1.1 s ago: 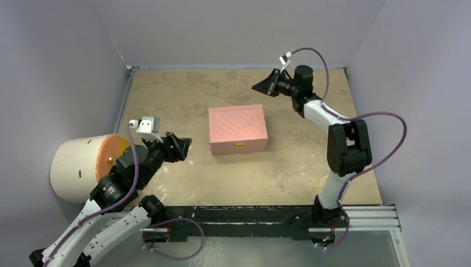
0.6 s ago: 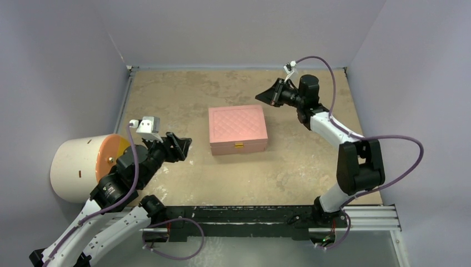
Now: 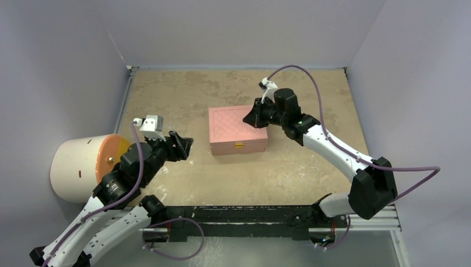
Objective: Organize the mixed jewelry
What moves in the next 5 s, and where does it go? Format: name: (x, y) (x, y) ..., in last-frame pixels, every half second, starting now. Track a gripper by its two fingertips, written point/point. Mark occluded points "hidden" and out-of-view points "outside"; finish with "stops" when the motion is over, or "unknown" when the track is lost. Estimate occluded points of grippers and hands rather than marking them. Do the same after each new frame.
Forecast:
robot's left gripper: (177, 137)/(192, 138) (177, 137)/(191, 138) (177, 137)/(191, 138) (177, 137)/(192, 138) (177, 137)/(191, 138) (179, 138)/(193, 139) (211, 138)/(212, 139) (228, 136)/(229, 137) (232, 137)/(233, 137) (232, 134)/(233, 134) (228, 136)/(229, 136)
robot's right gripper: (243, 120)/(243, 120) (239, 138)/(239, 138) (239, 135)/(239, 135) (238, 138)/(238, 138) (238, 141)/(238, 141) (237, 142)/(237, 142) (238, 142)/(238, 142) (238, 144)/(238, 144) (237, 144)/(237, 144) (251, 174)/(251, 174) (251, 166)/(251, 166)

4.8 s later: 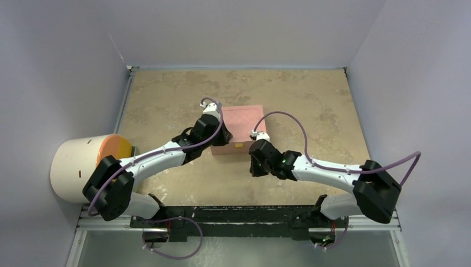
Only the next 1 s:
robot's left gripper: (230, 136)/(231, 136) (220, 135)/(224, 135) (194, 114)/(213, 114)
robot's right gripper: (251, 170)/(251, 170) (253, 158)/(260, 157) (275, 132)/(296, 134)

